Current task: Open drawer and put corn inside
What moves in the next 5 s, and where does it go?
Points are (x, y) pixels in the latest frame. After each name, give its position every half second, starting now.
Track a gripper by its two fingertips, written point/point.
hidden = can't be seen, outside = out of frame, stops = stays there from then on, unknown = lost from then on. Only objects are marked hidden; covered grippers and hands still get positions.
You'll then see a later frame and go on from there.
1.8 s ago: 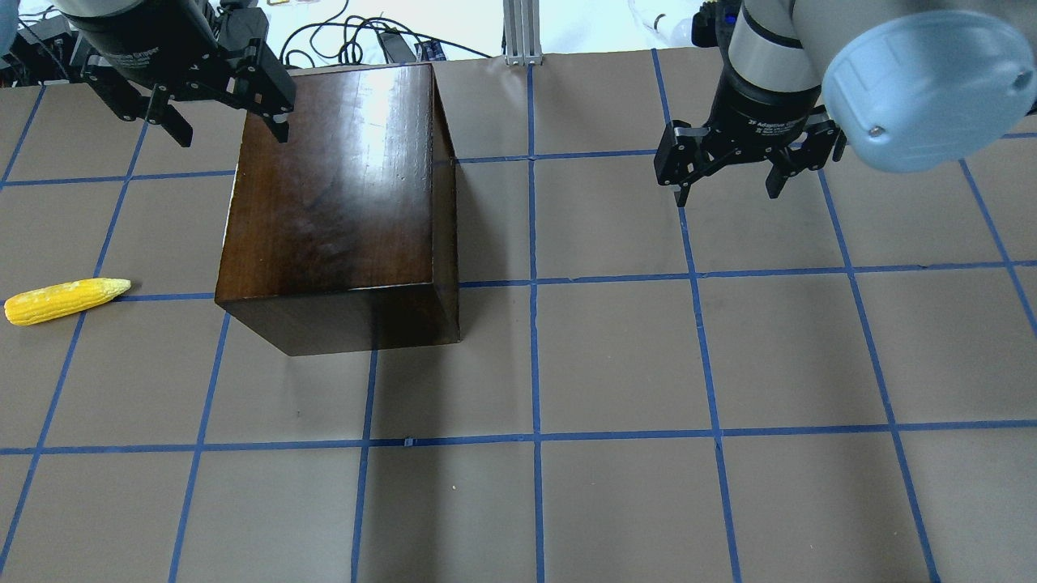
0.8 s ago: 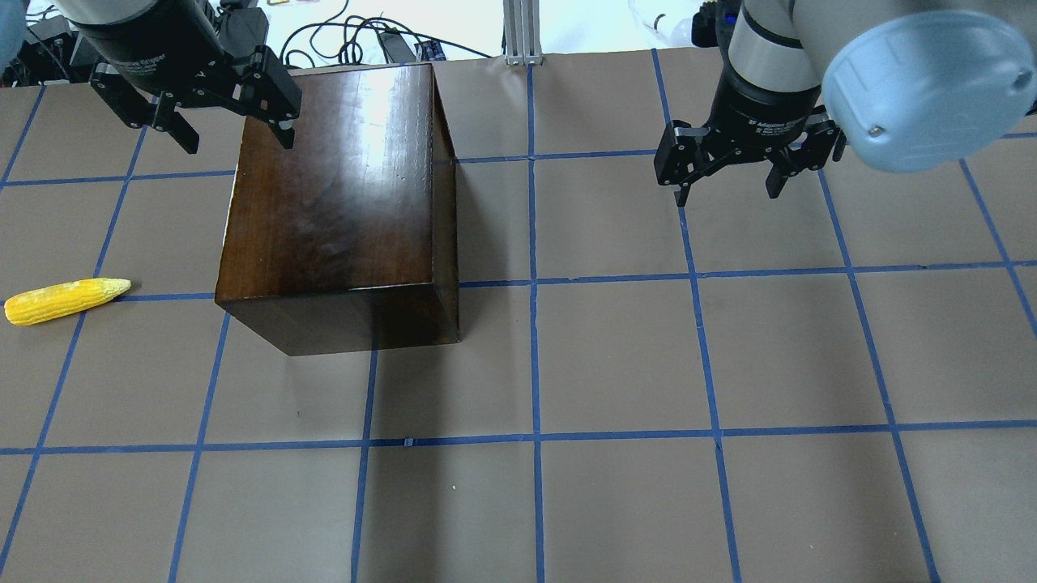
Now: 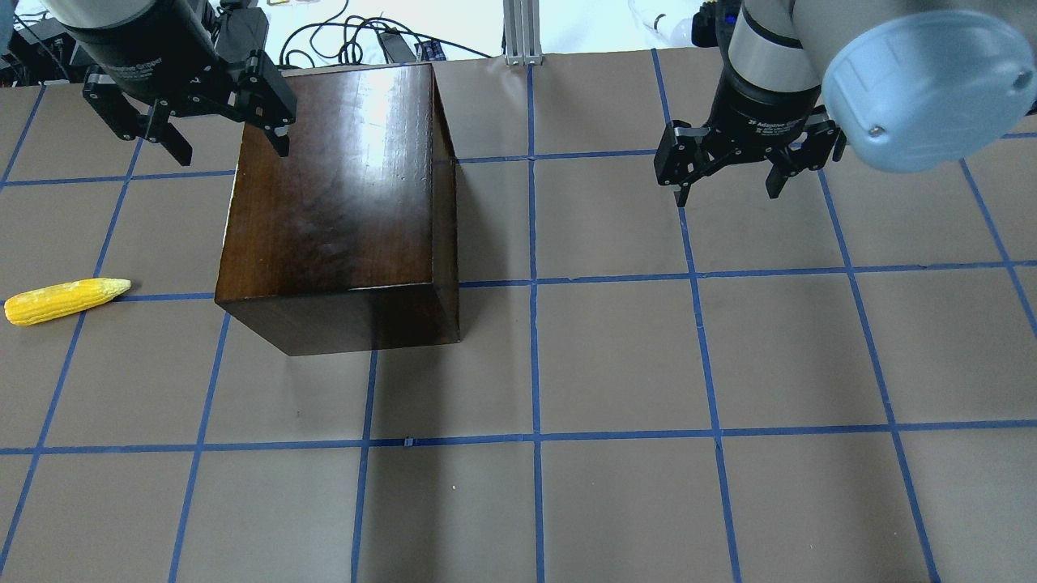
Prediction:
robot's left gripper: (194, 158)/(283, 148) (188, 162)/(276, 157) (188, 155)/(273, 154) (153, 163)/(232, 152) (111, 178)/(177, 168) (118, 203)/(172, 198) (156, 214)/(204, 206) (180, 215)/(223, 204) (189, 215)/(230, 203) (196, 218)/(238, 203) (201, 224)/(243, 209)

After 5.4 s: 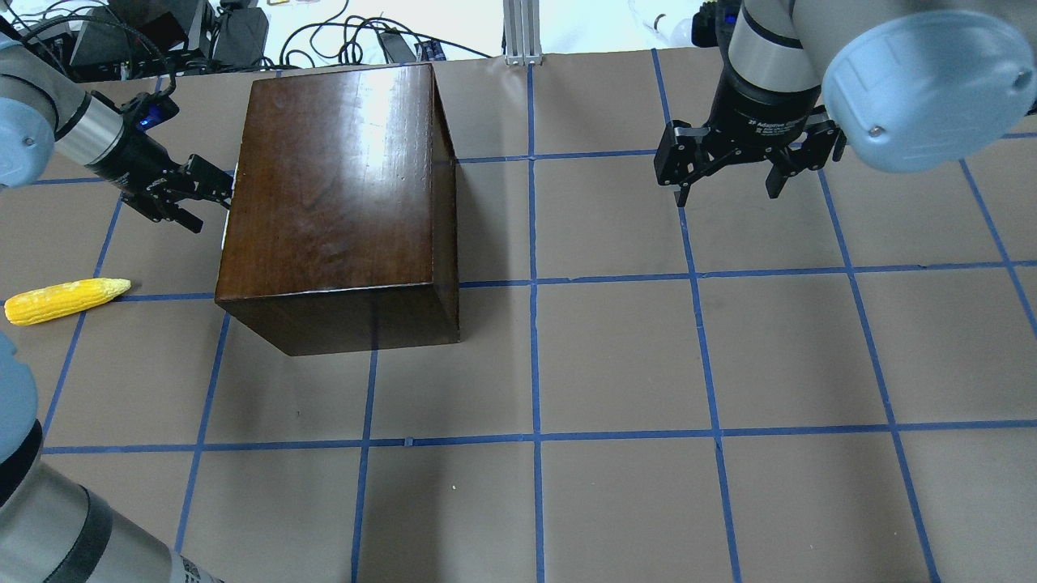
wooden drawer with pale interior: hidden (314, 207) (293, 210) (276, 214) (259, 217) (240, 220) (229, 222) (223, 222) (217, 223) stops
dark wooden cabinet: (340, 211) (340, 211) (340, 211) (336, 210) (328, 209) (313, 209) stops
robot's left gripper: (204, 227)/(245, 213) (195, 220)/(236, 206) (171, 228)/(212, 212) (153, 235)/(194, 217) (140, 239)/(181, 220) (113, 245)/(155, 228) (101, 243)/(144, 227) (95, 244)/(139, 228) (83, 242)/(130, 227) (74, 241)/(121, 228) (59, 233)/(108, 221)

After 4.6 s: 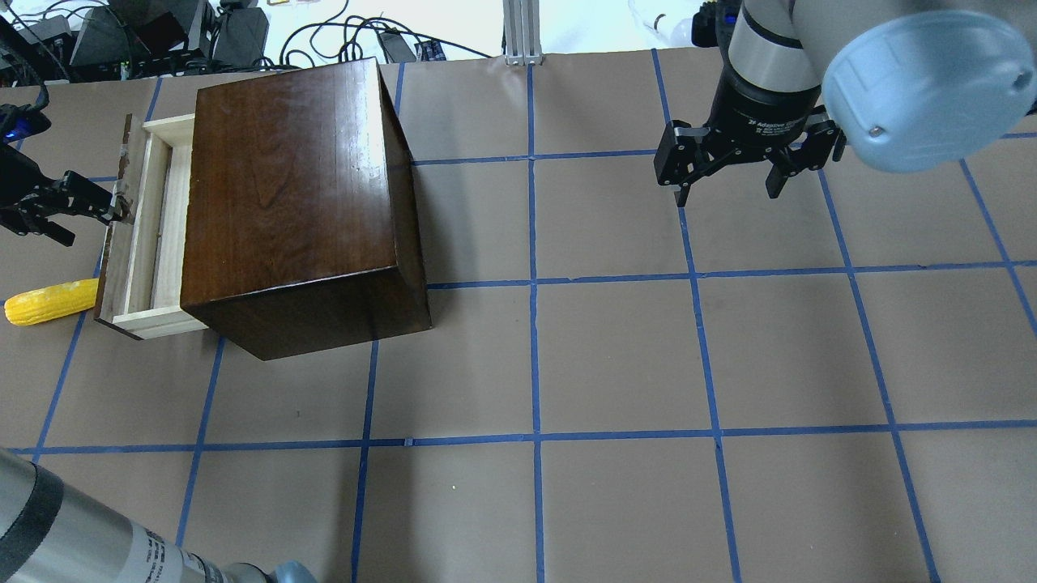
yellow corn cob: (65, 300) (65, 300) (65, 300) (65, 300) (65, 300) (65, 300) (64, 300) (63, 299) (61, 296) (51, 277) (0, 176)
robot's left gripper: (73, 241)/(120, 228) (53, 231)/(103, 219) (0, 245)/(50, 247) outside/(31, 290) (18, 275)/(42, 308) (56, 263)/(70, 300) (43, 285)/(55, 322) (47, 297)/(57, 331) (54, 304)/(59, 321) (30, 278)/(35, 289) outside

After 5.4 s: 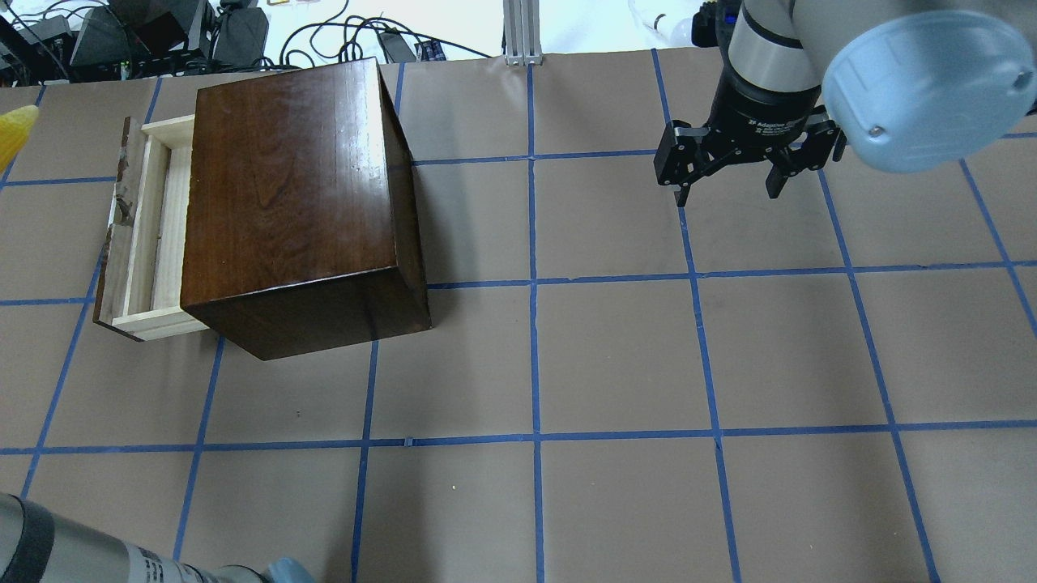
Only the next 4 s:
yellow corn cob: (2, 142) (53, 137) (86, 158) (116, 182) (146, 206) (169, 235) stops
robot's left gripper: outside (49, 163)/(66, 164) (119, 190)/(136, 187) (142, 224)/(158, 220) (123, 230)/(162, 221) (89, 222)/(152, 211) (59, 187)/(129, 178) (113, 154)/(193, 153) (223, 158)/(307, 167)

